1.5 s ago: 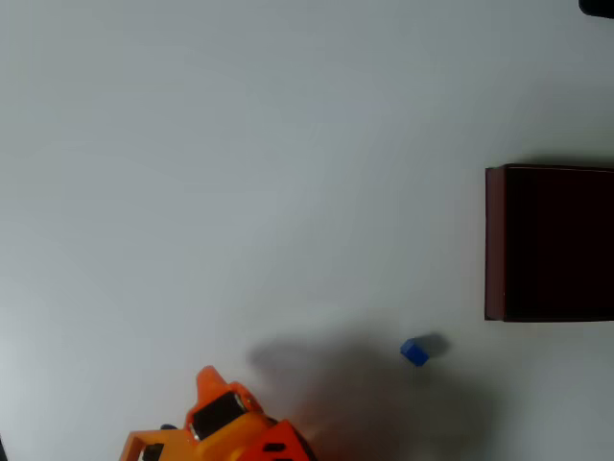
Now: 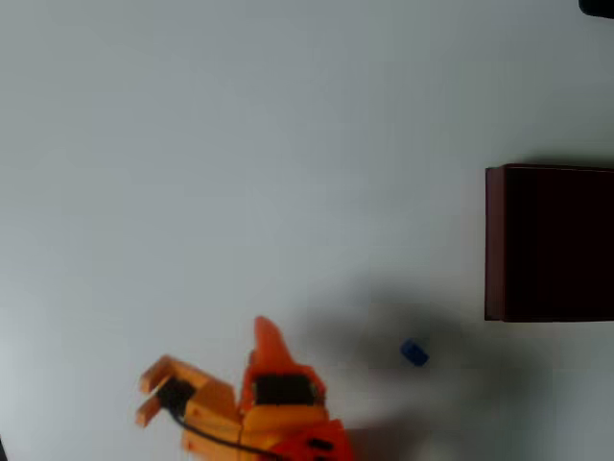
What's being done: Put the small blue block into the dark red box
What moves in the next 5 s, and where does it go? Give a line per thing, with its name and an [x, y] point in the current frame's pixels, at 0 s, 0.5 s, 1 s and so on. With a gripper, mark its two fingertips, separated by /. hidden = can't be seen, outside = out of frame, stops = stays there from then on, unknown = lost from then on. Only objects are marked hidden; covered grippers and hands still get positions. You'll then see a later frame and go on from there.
small blue block: [414, 352] hidden hidden hidden hidden hidden hidden hidden hidden [557, 247] [557, 247]
orange robot gripper: [261, 317]/[263, 324] [319, 327]/[310, 330] [378, 337]/[358, 337] [436, 348]/[405, 344] [425, 362]/[398, 347] [421, 361]/[405, 345] [426, 355]/[411, 339] [464, 327]/[449, 316] [511, 294]/[494, 287] [558, 261]/[539, 259] [344, 317]/[338, 321]

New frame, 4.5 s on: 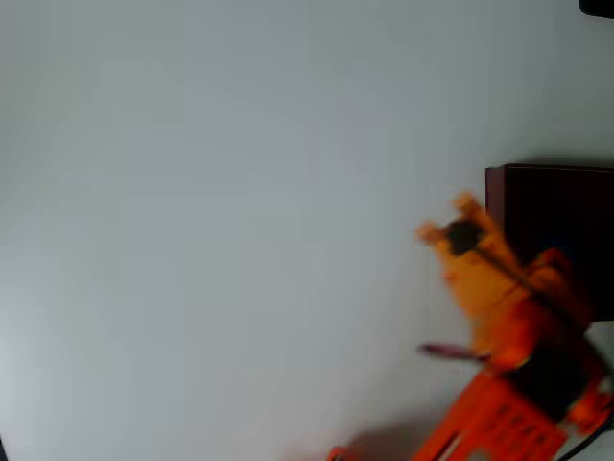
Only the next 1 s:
orange robot gripper: [558, 261]/[539, 259] [344, 317]/[338, 321] [238, 350]/[235, 357]

